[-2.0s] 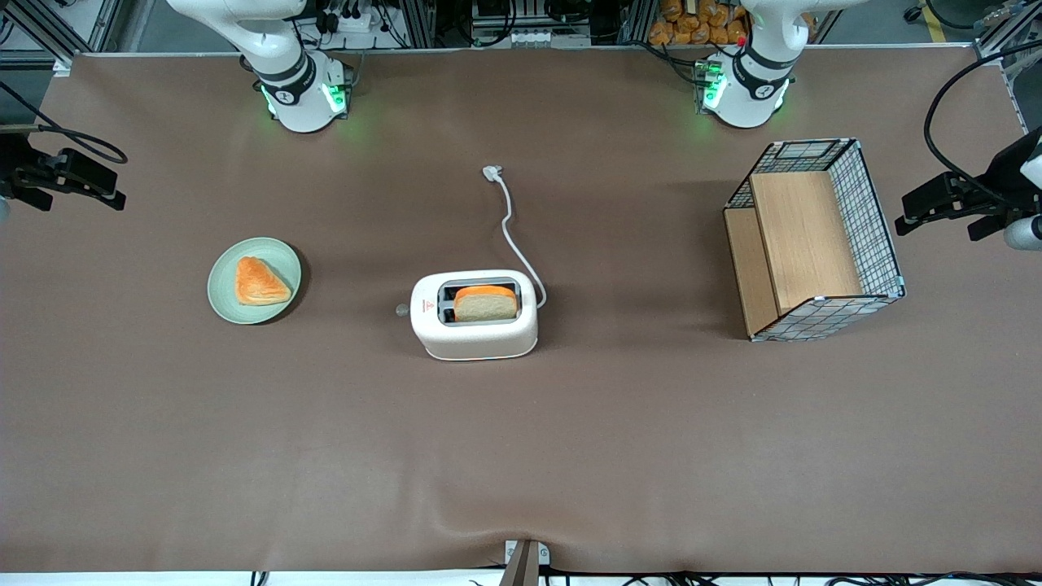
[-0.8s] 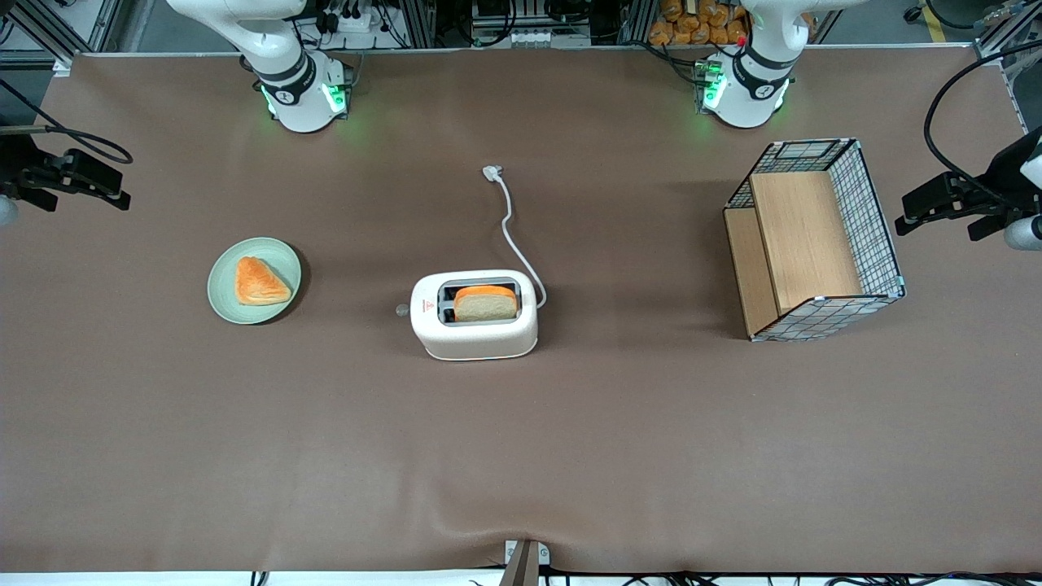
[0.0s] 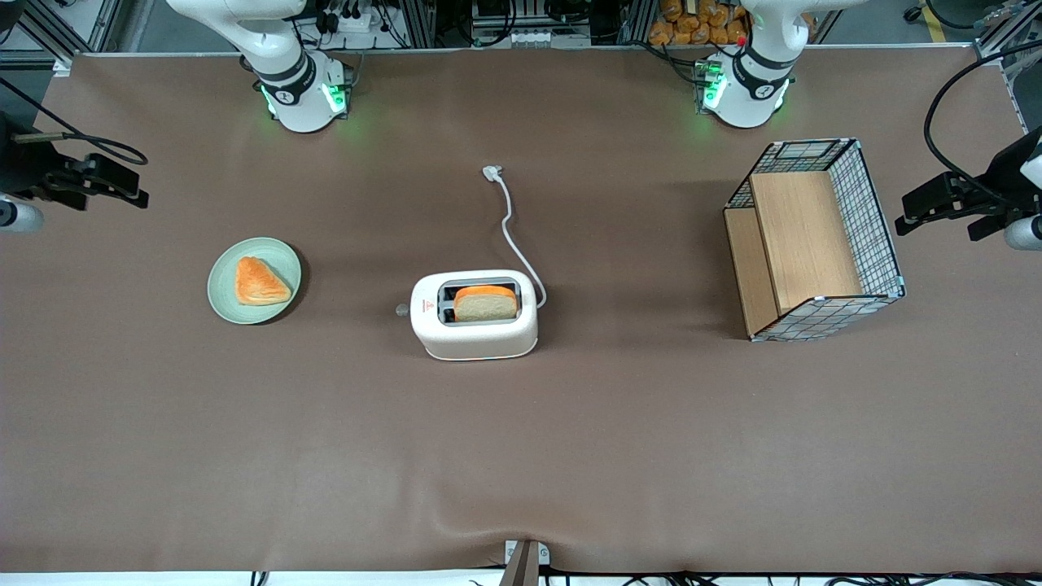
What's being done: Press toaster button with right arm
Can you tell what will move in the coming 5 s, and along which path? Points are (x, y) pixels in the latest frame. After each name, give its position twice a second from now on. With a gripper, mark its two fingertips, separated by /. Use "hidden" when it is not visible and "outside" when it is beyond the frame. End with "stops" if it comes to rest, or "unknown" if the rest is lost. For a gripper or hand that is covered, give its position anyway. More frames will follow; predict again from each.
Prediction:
gripper: (85, 203)/(144, 201) (174, 216)/(184, 216) (257, 243)/(257, 243) (306, 269)/(306, 269) (351, 301)/(351, 301) (377, 310)/(378, 310) (388, 313)/(389, 313) (393, 311)/(394, 311) (399, 309)/(399, 309) stops

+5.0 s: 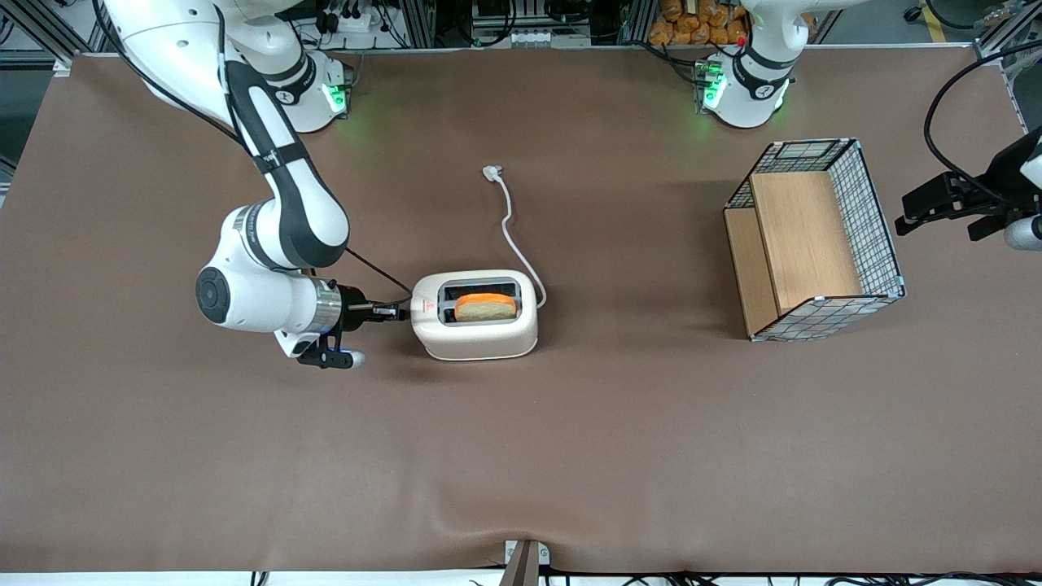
gripper: (402, 315)/(403, 315) (404, 317)/(404, 317) (409, 322)/(409, 322) (409, 322)/(409, 322) (409, 322)/(409, 322) (409, 322)/(409, 322) (409, 322)/(409, 322) (399, 323)/(399, 323) (370, 329)/(389, 328) (313, 345)/(353, 339) (241, 360)/(283, 352)

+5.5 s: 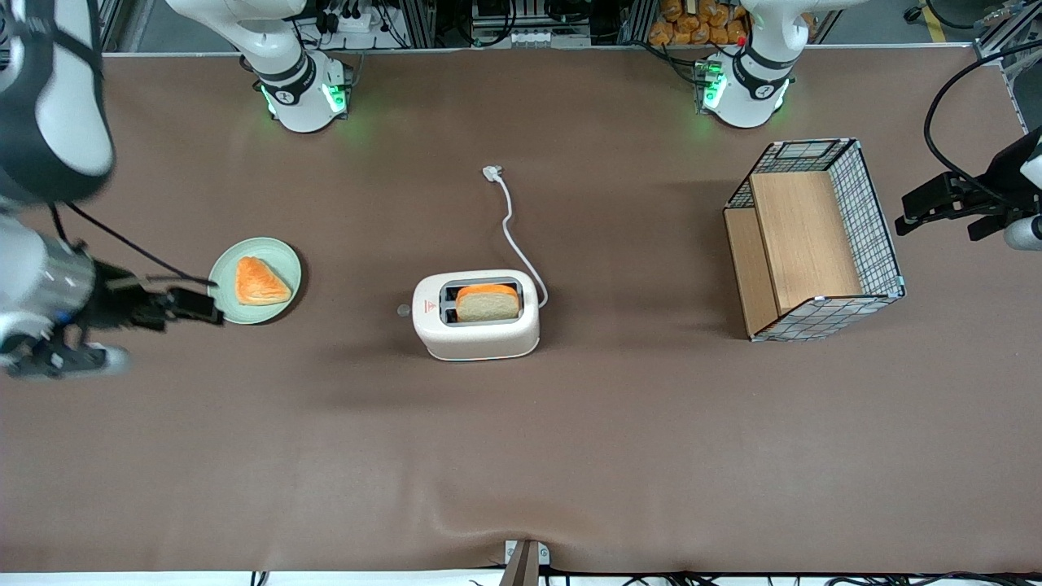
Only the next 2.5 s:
gripper: (167, 325)/(220, 319) (102, 228)/(165, 229) (87, 202)/(151, 206) (82, 208)/(147, 209) (84, 212)/(149, 213) (64, 215)/(130, 218)

